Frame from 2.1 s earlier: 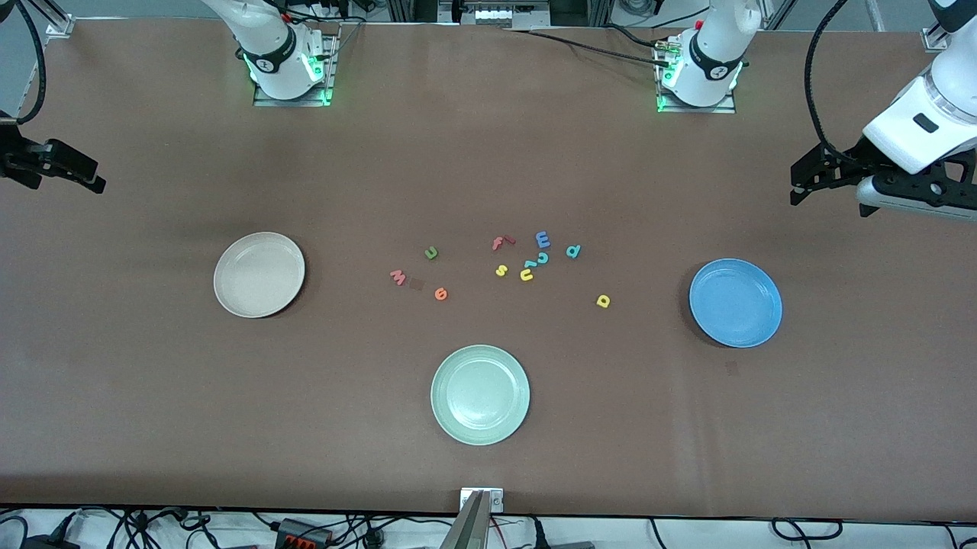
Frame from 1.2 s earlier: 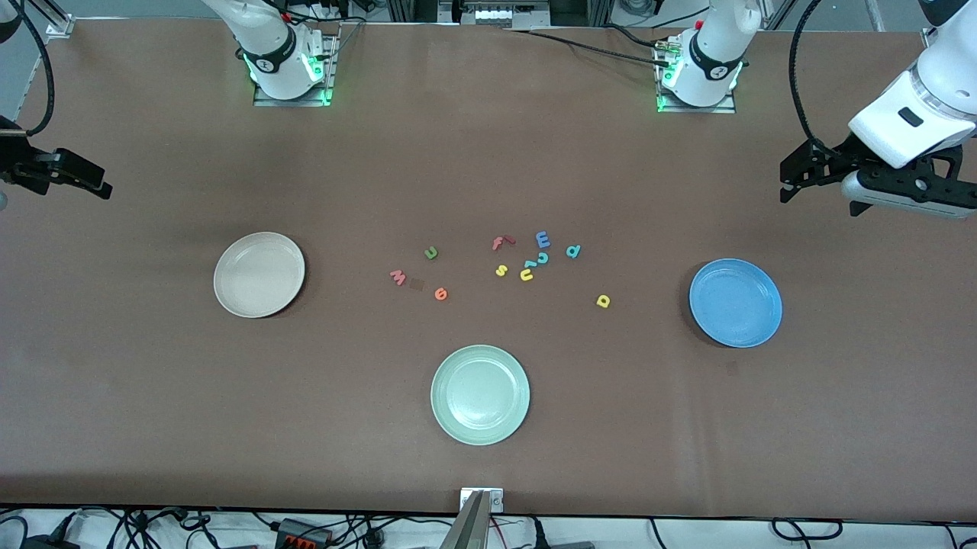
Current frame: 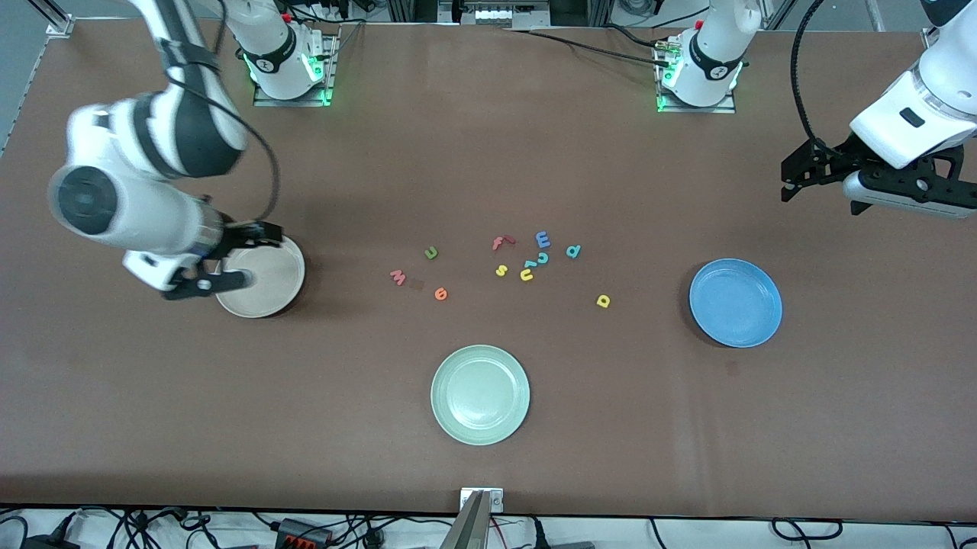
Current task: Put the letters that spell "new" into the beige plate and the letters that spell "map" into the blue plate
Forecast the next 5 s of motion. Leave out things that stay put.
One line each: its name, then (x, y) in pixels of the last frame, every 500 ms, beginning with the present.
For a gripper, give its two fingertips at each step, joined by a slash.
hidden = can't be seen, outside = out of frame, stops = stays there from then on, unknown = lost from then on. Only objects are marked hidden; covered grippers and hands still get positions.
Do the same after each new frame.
robot's left gripper: (784, 197)/(848, 209) (773, 188)/(833, 200) (722, 223)/(773, 237) (678, 267)/(724, 282) (606, 280)/(649, 293) (591, 298)/(630, 310) (590, 296)/(621, 308) (595, 299)/(605, 303) (633, 295)/(645, 300) (717, 301)/(729, 306) (706, 297)/(727, 305)
robot's right gripper: (231, 253)/(278, 244) (344, 267)/(387, 261) (363, 272)/(402, 264) (378, 282)/(406, 274) (387, 280)/(409, 272) (385, 282)/(406, 274) (391, 281)/(401, 277) (332, 297)/(343, 295) (250, 281)/(262, 281) (252, 280)/(266, 279) (277, 292)/(318, 284)

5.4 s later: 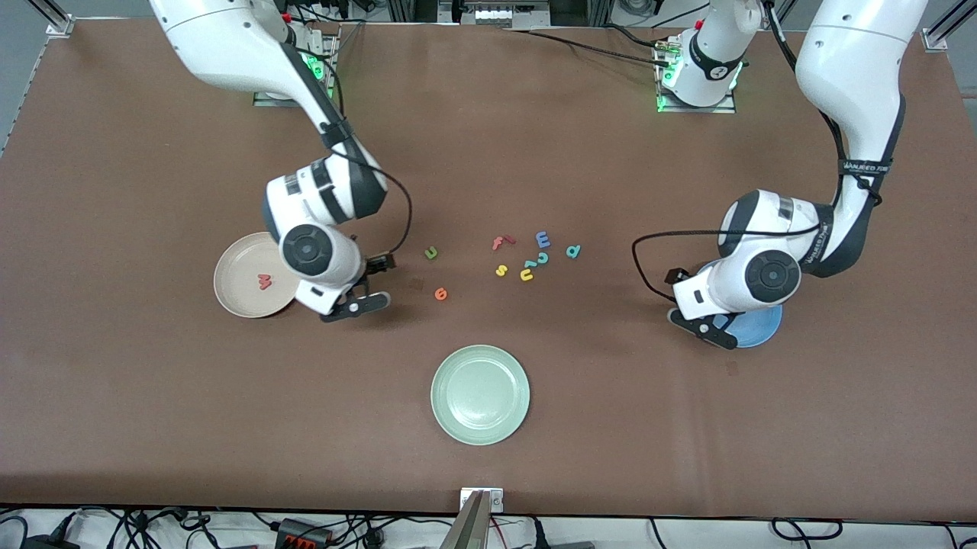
green letter n: (430, 253) hidden hidden hidden hidden hidden hidden hidden hidden hidden (282, 264)
robot's left gripper: (677, 286)/(715, 304) (632, 264)/(674, 275) (579, 251)/(618, 262) (562, 248)/(598, 258) (566, 252)/(588, 258) (573, 256)/(584, 259) (588, 263)/(599, 265) (607, 257)/(619, 259) (624, 260)/(637, 263) (709, 286)/(722, 289) (713, 294)/(733, 300)
robot's right gripper: (340, 279)/(380, 269) (393, 265)/(431, 250) (417, 257)/(445, 240) (422, 258)/(446, 242) (421, 259)/(441, 246) (423, 258)/(436, 249) (409, 269)/(419, 263) (303, 289)/(315, 287) (261, 268)/(272, 266) (267, 265)/(284, 262) (287, 295)/(327, 282)

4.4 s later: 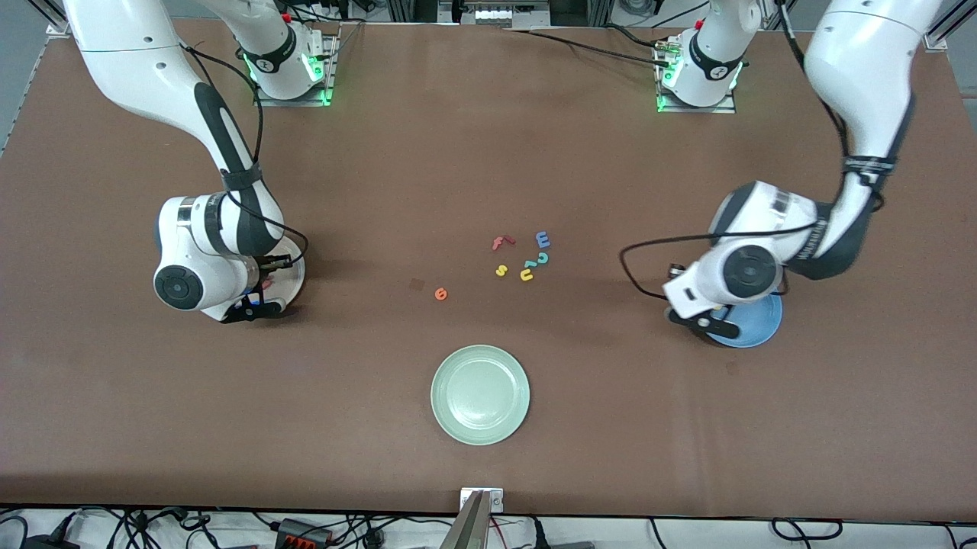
blue letter m: (542, 239) (542, 239) (542, 239) (542, 239) (542, 239) hidden hidden hidden hidden hidden (708, 274)
robot's left gripper: (687, 279)/(700, 282) (719, 295)/(733, 299) (672, 281)/(710, 298) (617, 263)/(658, 269) (573, 253)/(612, 247) (536, 234)/(562, 230) (534, 239)/(556, 235) (541, 239)/(554, 237) (567, 244)/(578, 242) (659, 262)/(672, 263) (724, 280)/(737, 283)
robot's right gripper: (270, 263)/(282, 261) (265, 287)/(303, 277) (365, 306)/(397, 291) (422, 298)/(451, 284) (426, 305)/(454, 291) (428, 305)/(453, 293) (426, 302)/(451, 290) (431, 300)/(448, 292) (428, 303)/(438, 298) (342, 315)/(355, 313) (271, 277)/(283, 276)

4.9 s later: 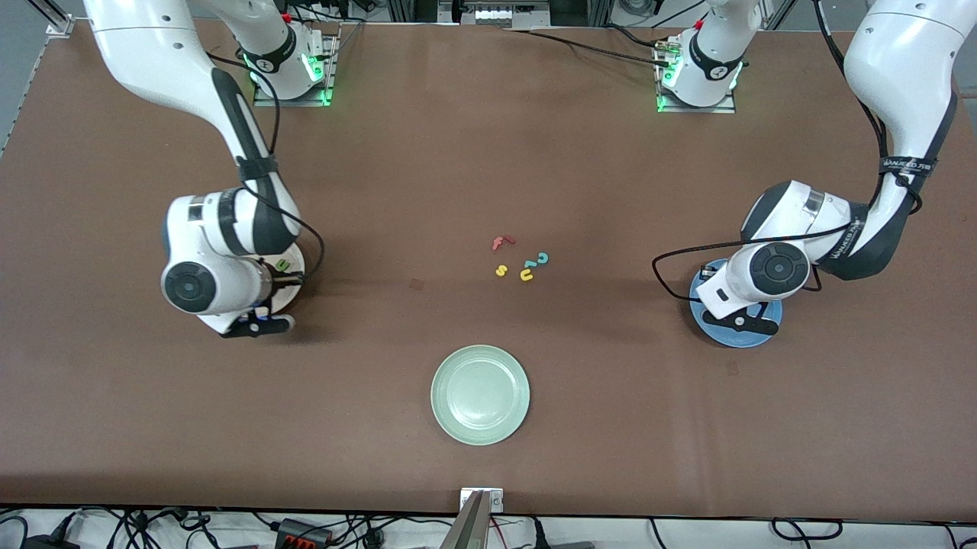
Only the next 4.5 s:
robot's left gripper: (723, 279)/(736, 281) (717, 284)/(752, 291) (718, 277)/(769, 286) (775, 276)/(835, 281) (833, 255)/(896, 254) (843, 219)/(905, 213) (859, 211)/(922, 207) (852, 205)/(914, 201) stops
robot's right gripper: (280, 283)/(292, 281) (234, 265)/(246, 264) (232, 271)/(254, 269) (153, 273)/(201, 274) (55, 260)/(113, 264) (2, 223)/(63, 228) (34, 206)/(93, 210) (38, 192)/(97, 195) stops

